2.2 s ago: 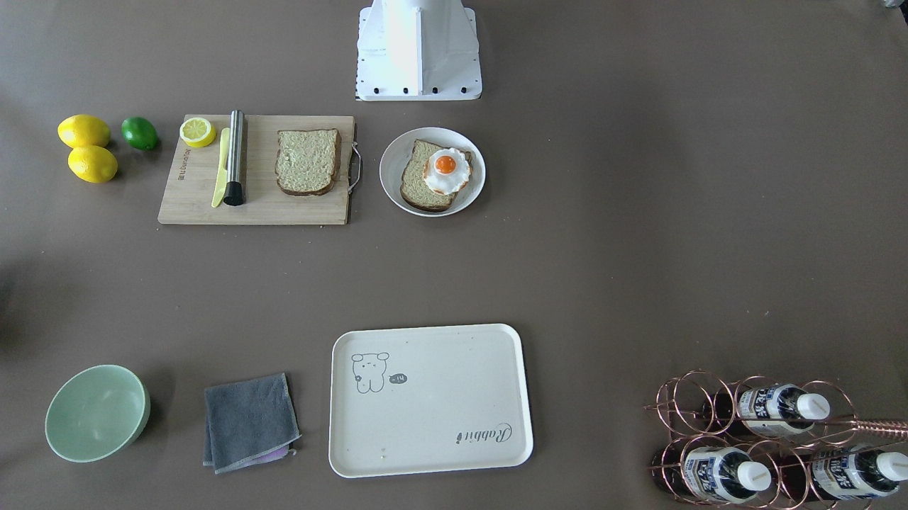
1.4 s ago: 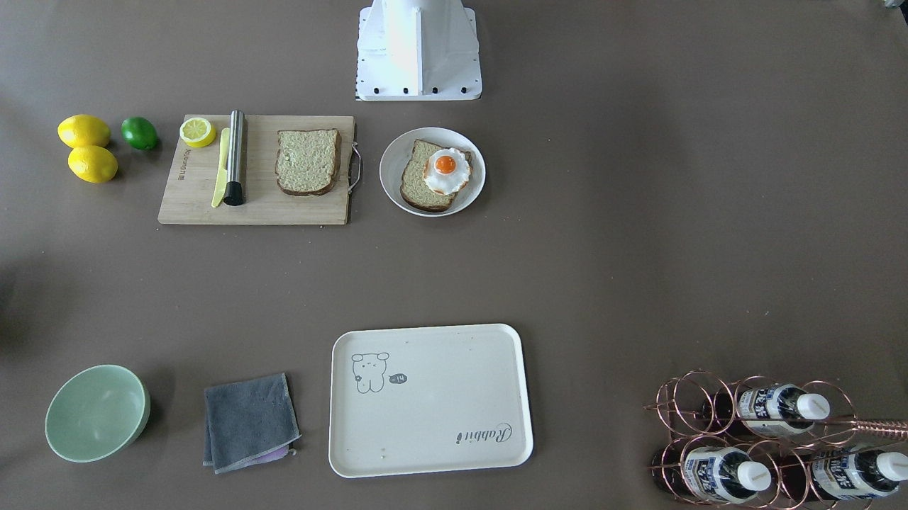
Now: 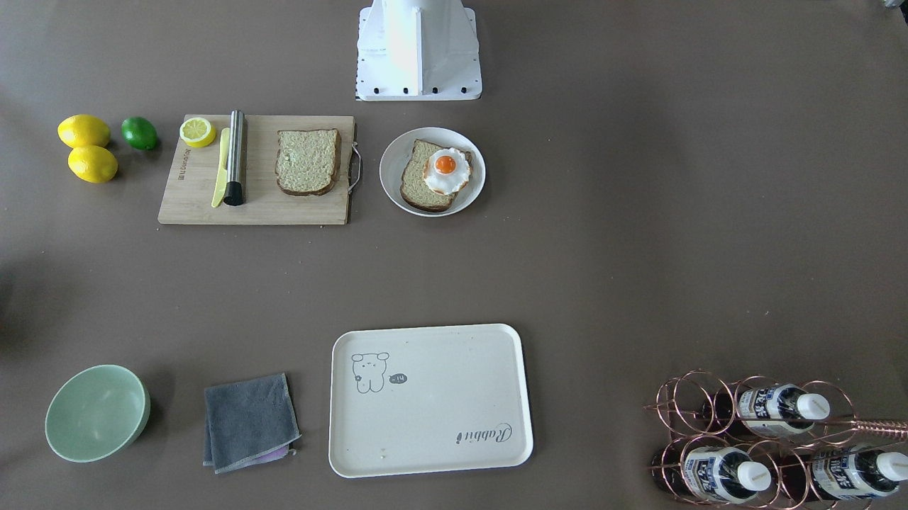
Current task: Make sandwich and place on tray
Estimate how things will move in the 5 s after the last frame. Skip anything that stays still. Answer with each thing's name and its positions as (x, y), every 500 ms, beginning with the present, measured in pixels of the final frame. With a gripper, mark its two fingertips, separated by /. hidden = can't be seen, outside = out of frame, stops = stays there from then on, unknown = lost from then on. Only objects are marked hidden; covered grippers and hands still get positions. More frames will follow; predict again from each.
robot's left gripper: outside outside outside outside outside outside outside outside (818, 212)/(763, 205) (685, 183)/(633, 171) (640, 175)/(589, 160)
robot's right gripper: outside outside outside outside outside outside outside outside outside (90, 211)/(36, 233) (179, 201)/(131, 223)

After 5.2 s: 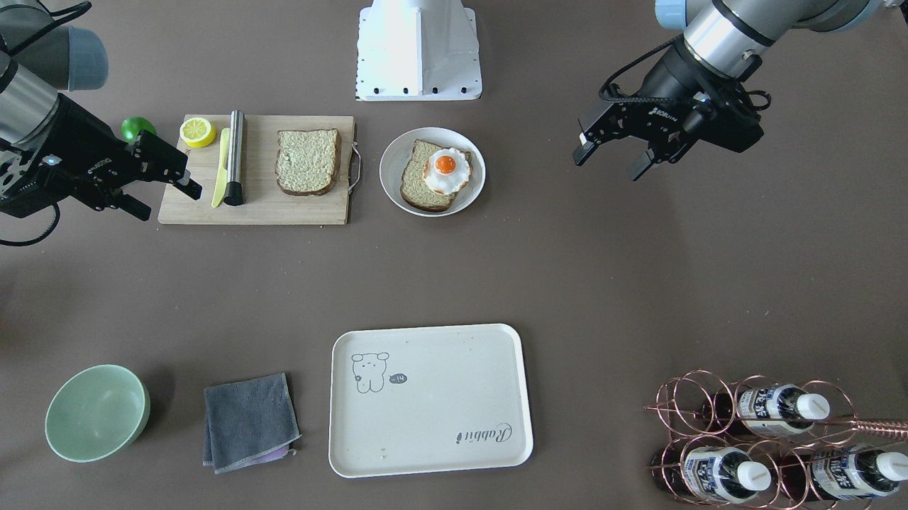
plain bread slice: (308, 162) (308, 162) (308, 162) (308, 162) (308, 162) (308, 162) (308, 161) (307, 161) (307, 161) (308, 160) (329, 156)
robot's left gripper: (631, 175)/(581, 159) (626, 177)/(576, 162) (591, 191)/(542, 179) (565, 185)/(519, 175) (553, 146)/(510, 132) (532, 85)/(491, 67) (525, 70)/(483, 52) stops
robot's right gripper: (199, 195)/(152, 216) (260, 179)/(215, 196) (294, 162)/(250, 179) (288, 157)/(246, 173) (295, 156)/(253, 171) (294, 155)/(253, 169) (300, 151)/(259, 166) (303, 151)/(265, 164) (296, 158)/(272, 166) (288, 161)/(283, 162) (291, 150)/(287, 152)

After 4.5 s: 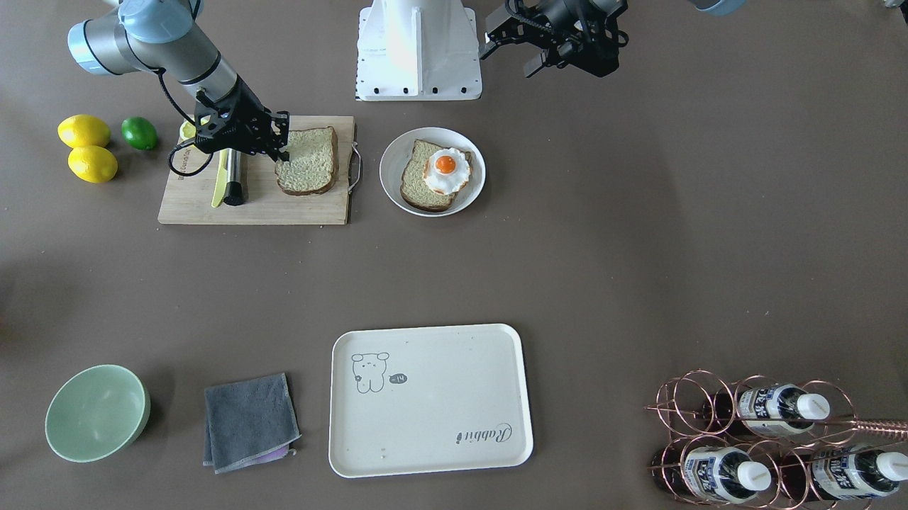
plain bread slice: (306, 160) (328, 157) (349, 153) (379, 151) (416, 150) (424, 152) (433, 154) (434, 159) (434, 164) stops
robot's left gripper: (526, 72)/(484, 54) (527, 74)/(486, 56) (527, 75)/(485, 57) (526, 76)/(485, 59) (531, 82)/(489, 65) (543, 92)/(502, 77) (550, 89)/(508, 75) stops
robot's right gripper: (288, 161)/(283, 163) (291, 151)/(287, 153) (316, 142)/(313, 143) (360, 149)/(357, 150) (395, 144)/(393, 145) (406, 143)/(404, 143) (413, 145)/(411, 145) (415, 155)/(413, 155) (414, 160)/(411, 161) (424, 154)/(397, 161) (407, 149)/(368, 164)

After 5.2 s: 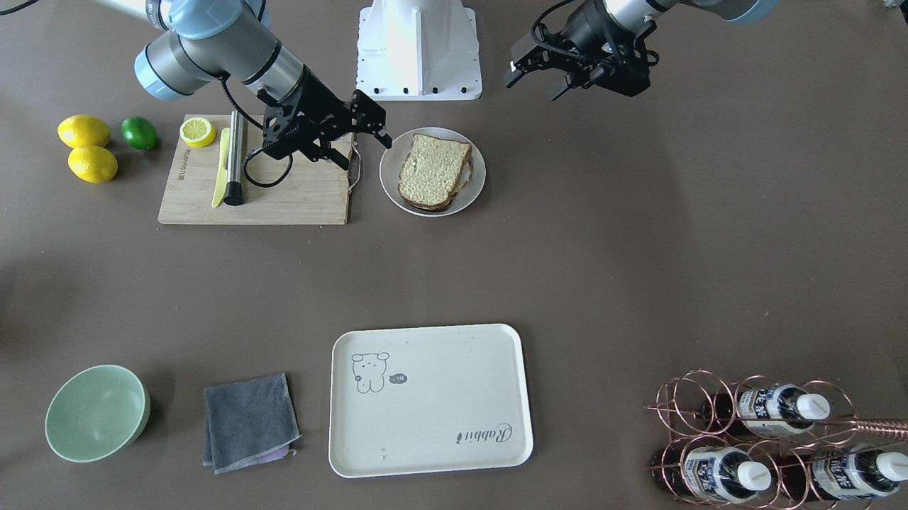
robot's left gripper: (551, 95)/(509, 82) (556, 116)/(514, 104) (546, 135)/(506, 123) (529, 145)/(495, 135) (510, 159)/(480, 149) (507, 175)/(480, 166) (499, 181)/(479, 175) (496, 182)/(479, 177) (490, 181)/(475, 176) (484, 179)/(480, 178) (482, 178)/(481, 178)
robot's right gripper: (390, 145)/(350, 166) (356, 125)/(317, 155) (318, 116)/(279, 152) (302, 109)/(264, 146) (301, 115)/(262, 151) (304, 121)/(265, 156) stops

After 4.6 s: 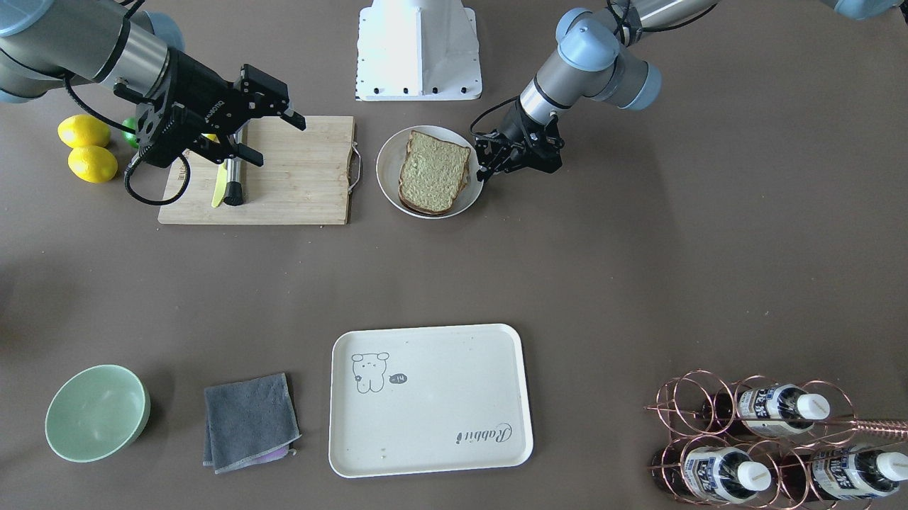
plain bread slice: (434, 171) (430, 170) (427, 172) (425, 199) (426, 235) (427, 271) (433, 318) (438, 366) (441, 397) stops
round white plate: (430, 171) (428, 169) (425, 171) (422, 197) (423, 232) (425, 268) (429, 315) (433, 362) (436, 393) stops
bread slice with egg topping: (433, 177) (430, 176) (427, 178) (425, 204) (427, 238) (429, 274) (434, 321) (439, 367) (443, 399) stops
robot's left gripper: (483, 179)/(480, 178) (482, 178)/(480, 177) (479, 175)/(478, 175) (478, 197)/(477, 197) (483, 228)/(481, 228) (485, 253)/(483, 253) (481, 292)/(479, 293) (492, 340)/(491, 341) (486, 350)/(484, 351) stops
robot's right gripper: (304, 126)/(265, 160) (303, 126)/(264, 160) (304, 122)/(265, 157) (303, 119)/(264, 155) (291, 133)/(251, 167) (274, 164)/(231, 193) (264, 183)/(220, 209) (259, 203)/(215, 225) (255, 231)/(212, 249) stops

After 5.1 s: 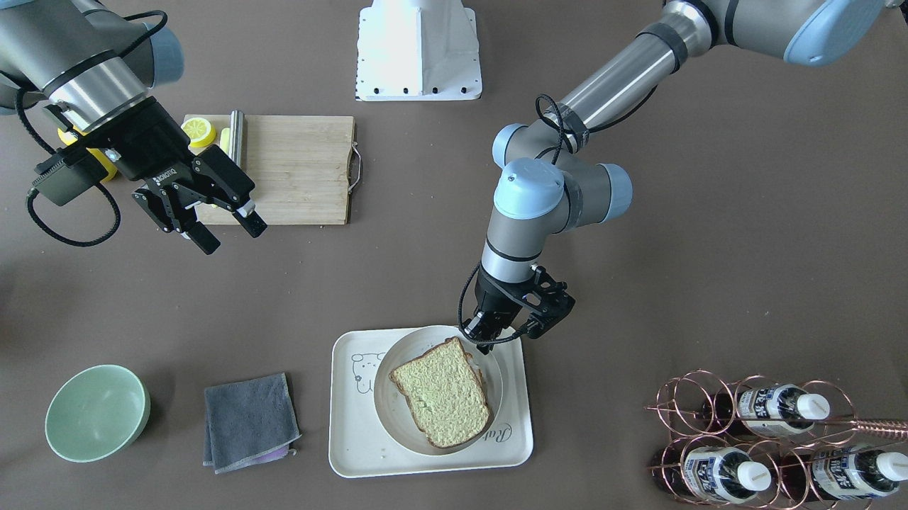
robot's left gripper: (486, 349)/(485, 350) (496, 347)/(482, 356) (503, 347)/(481, 362) (523, 317)/(489, 339) (570, 267)/(531, 286) (615, 244)/(574, 262) (672, 244)/(626, 258) (758, 225)/(708, 237) (886, 205)/(826, 216) outside outside
robot's right gripper: (260, 234)/(217, 250) (264, 231)/(222, 247) (266, 231)/(223, 248) (266, 229)/(223, 246) (260, 222)/(218, 240) (197, 243)/(152, 260) (58, 280)/outside outside outside outside outside

